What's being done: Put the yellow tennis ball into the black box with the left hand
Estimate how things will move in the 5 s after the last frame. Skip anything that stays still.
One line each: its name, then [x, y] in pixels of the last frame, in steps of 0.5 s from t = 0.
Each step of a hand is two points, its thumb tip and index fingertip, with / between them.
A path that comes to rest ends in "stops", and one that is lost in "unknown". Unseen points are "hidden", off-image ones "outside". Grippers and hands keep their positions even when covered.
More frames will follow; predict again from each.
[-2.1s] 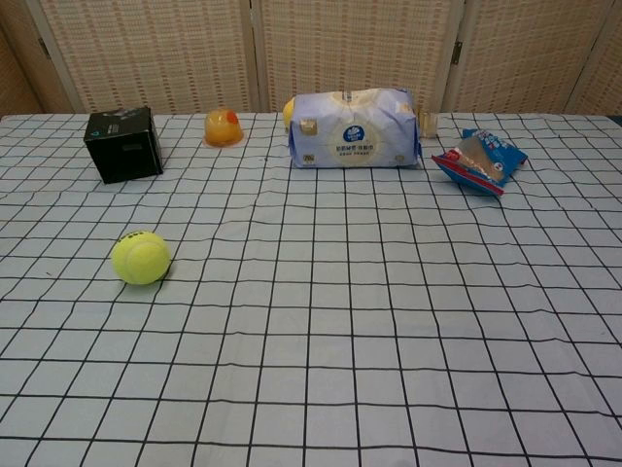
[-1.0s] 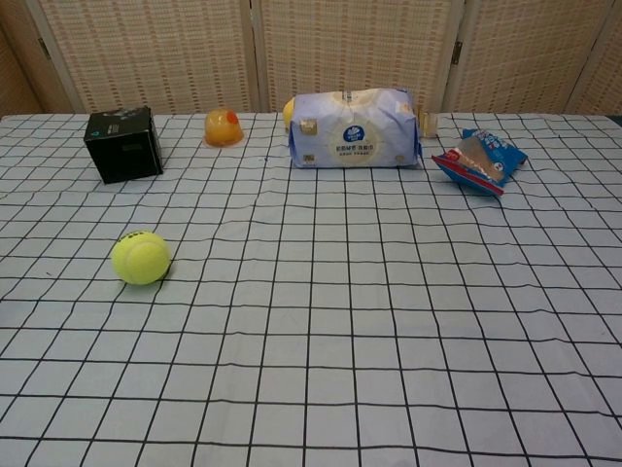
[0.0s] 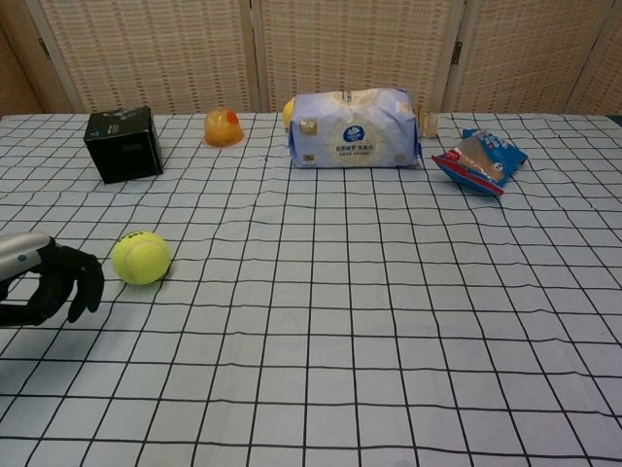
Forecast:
yellow tennis ball: [141, 258] [141, 258] [142, 258] [144, 252] [145, 239] [144, 223] [144, 210] [143, 201] [138, 199] [134, 197] [134, 191]
left robot hand: [40, 315]/[31, 319] [73, 310]/[66, 319] [83, 310]/[76, 323] [93, 309]/[87, 320] [110, 303]/[105, 314] [129, 285]/[125, 297] [143, 266]/[140, 277] [149, 248]/[141, 258] [141, 237]/[130, 242] [121, 234]/[116, 238] [120, 230]/[117, 234]

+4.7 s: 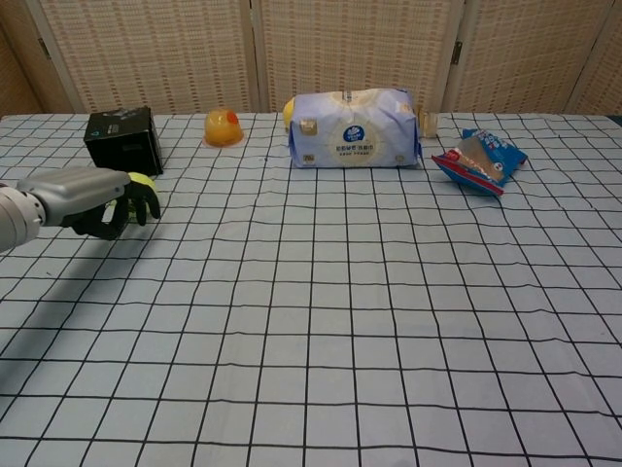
yellow tennis ball: [133, 196] [134, 189] [132, 182] [132, 175] [130, 169] hidden hidden hidden hidden [118, 149] [118, 149]
left robot hand: [113, 233]/[110, 237] [125, 227]/[122, 232] [133, 217]/[129, 221] [141, 210]/[137, 214] [152, 200]/[142, 201] [155, 191]/[150, 180] [154, 193]/[157, 170] [152, 196]/[157, 169] [141, 198]/[150, 167] [106, 201]/[123, 169] [46, 211]/[73, 181]

